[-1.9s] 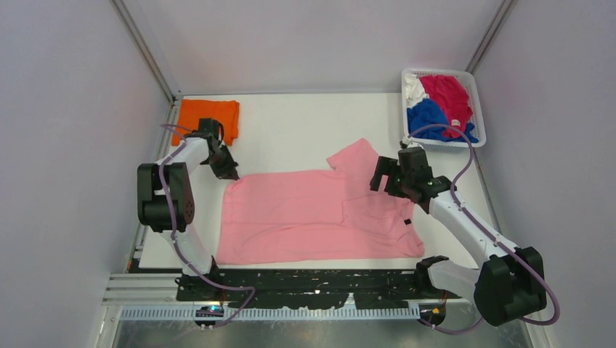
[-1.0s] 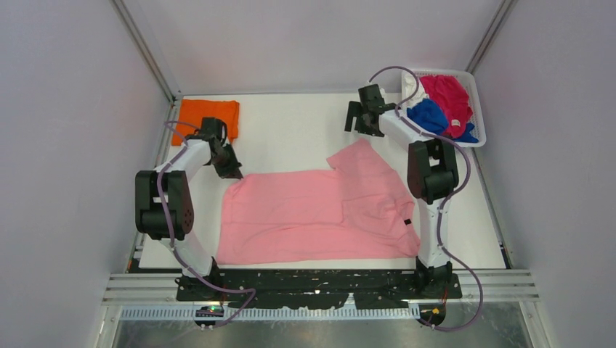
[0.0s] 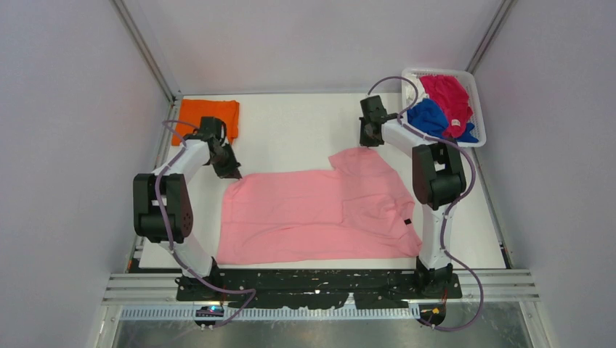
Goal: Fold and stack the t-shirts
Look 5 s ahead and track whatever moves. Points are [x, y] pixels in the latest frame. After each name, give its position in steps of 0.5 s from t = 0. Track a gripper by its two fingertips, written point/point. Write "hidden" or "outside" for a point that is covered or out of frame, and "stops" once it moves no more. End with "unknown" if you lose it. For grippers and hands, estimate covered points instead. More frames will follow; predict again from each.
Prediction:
pink t-shirt: [323, 213] [323, 214] [321, 225] [320, 230] [320, 230] [320, 230] [320, 230] [320, 230] [320, 230] [319, 228] [314, 214]
robot's left gripper: [240, 177]/[240, 177] [239, 181]/[239, 181] [232, 197]/[232, 197] [219, 208]/[220, 208] [202, 225]/[227, 209] [232, 215]/[254, 201] [235, 220]/[257, 206] [235, 220]/[257, 206] [233, 219]/[255, 205] [239, 214]/[264, 203] [247, 221]/[271, 211]
robot's right gripper: [365, 145]/[367, 145] [367, 153]/[369, 153] [377, 175]/[378, 175] [388, 204]/[390, 204] [372, 236]/[400, 230] [351, 220]/[377, 215] [346, 228]/[370, 224] [332, 249]/[351, 240] [330, 245]/[351, 234] [352, 226]/[375, 230] [348, 182]/[369, 193]

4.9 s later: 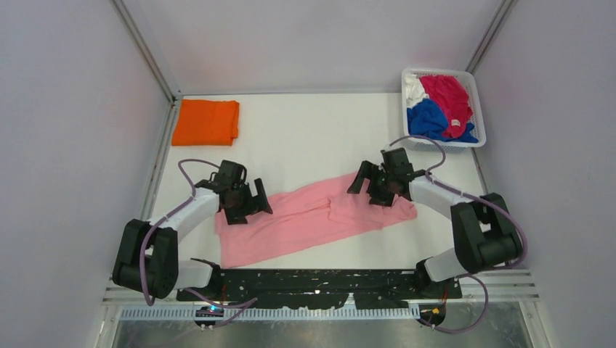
pink t-shirt: [314, 218] [316, 195] [324, 179] [323, 174] [323, 174] [323, 174] [323, 174] [322, 181] [323, 171] [324, 161] [324, 155]
robot's left gripper: [247, 221]/[271, 211] [265, 219]/[287, 211] [301, 228]/[323, 221] [290, 225]/[316, 223] [271, 242]/[287, 240] [281, 240]/[285, 240] [284, 243]/[285, 243] [285, 256]/[285, 256] [296, 224]/[296, 224] [295, 182]/[295, 182] [297, 155]/[297, 155]
robot's right gripper: [349, 192]/[371, 202] [333, 141]/[353, 151] [315, 110]/[332, 121] [314, 116]/[334, 121] [326, 211]/[351, 206] [326, 249]/[345, 239] [333, 252]/[342, 248] [341, 258]/[342, 257] [339, 239]/[340, 238] [340, 199]/[342, 199] [341, 173]/[342, 173]

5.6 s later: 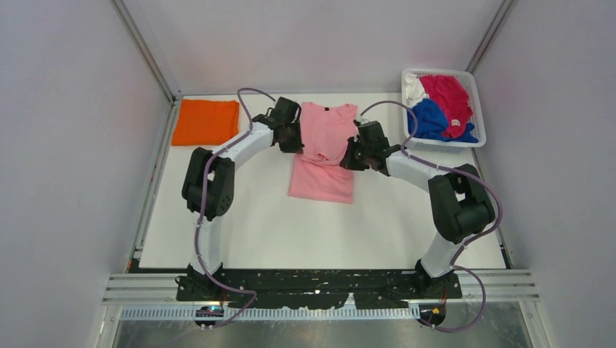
pink t-shirt: [324, 153] [324, 153] [324, 153] [324, 153] [323, 156] [318, 166] [312, 191] [311, 190] [311, 191] [314, 185] [314, 185]
robot's left gripper: [301, 151]/[302, 151] [284, 143]/[308, 137] [271, 198]/[293, 191] [289, 197]/[298, 194] [295, 195]/[296, 195] [290, 206]/[291, 205] [272, 230]/[273, 230] [267, 207]/[268, 207] [275, 173]/[276, 173] [287, 155]/[287, 155] [279, 151]/[298, 147]
robot's right gripper: [342, 165]/[344, 165] [339, 149]/[362, 153] [345, 185]/[368, 189] [341, 201]/[363, 204] [341, 200]/[353, 201] [342, 211]/[343, 211] [333, 233]/[334, 232] [338, 212]/[339, 212] [349, 184]/[350, 185] [351, 170]/[352, 170] [344, 154]/[361, 164]

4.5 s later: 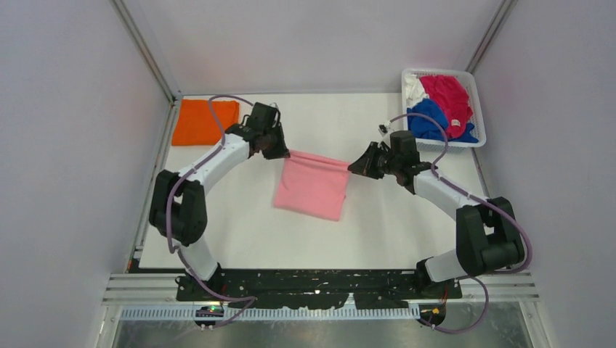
pink t-shirt: [314, 185] [314, 185] [314, 185] [313, 184] [301, 172] [280, 155] [248, 135] [232, 120] [224, 115] [215, 116] [209, 118]
robot's left gripper: [287, 155]/[288, 155] [279, 152]/[299, 147] [276, 174]/[299, 168] [288, 179]/[304, 176] [297, 174]/[298, 174] [265, 140]/[266, 140] [234, 114]/[235, 114] [225, 95]/[226, 96] [219, 91]/[220, 91] [202, 95]/[203, 95] [181, 104]/[204, 105]
robot's right gripper: [351, 169]/[351, 169] [344, 154]/[361, 163] [347, 160]/[365, 169] [354, 165]/[372, 171] [356, 167]/[376, 171] [363, 166]/[385, 170] [364, 164]/[386, 167] [366, 163]/[389, 167] [367, 164]/[389, 168] [368, 166]/[391, 171] [370, 171]/[394, 176]

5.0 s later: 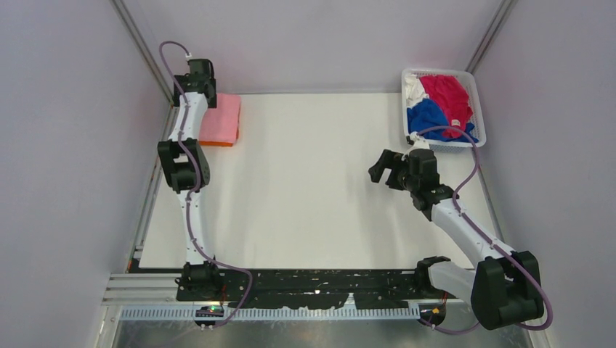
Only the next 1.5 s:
robot's left gripper: [180, 104]/[204, 105] [187, 103]/[215, 96] [221, 180]/[249, 175] [218, 188]/[245, 183]
robot's right gripper: [370, 171]/[394, 176] [378, 171]/[403, 177] [391, 171]/[418, 177] [391, 176]/[417, 181]

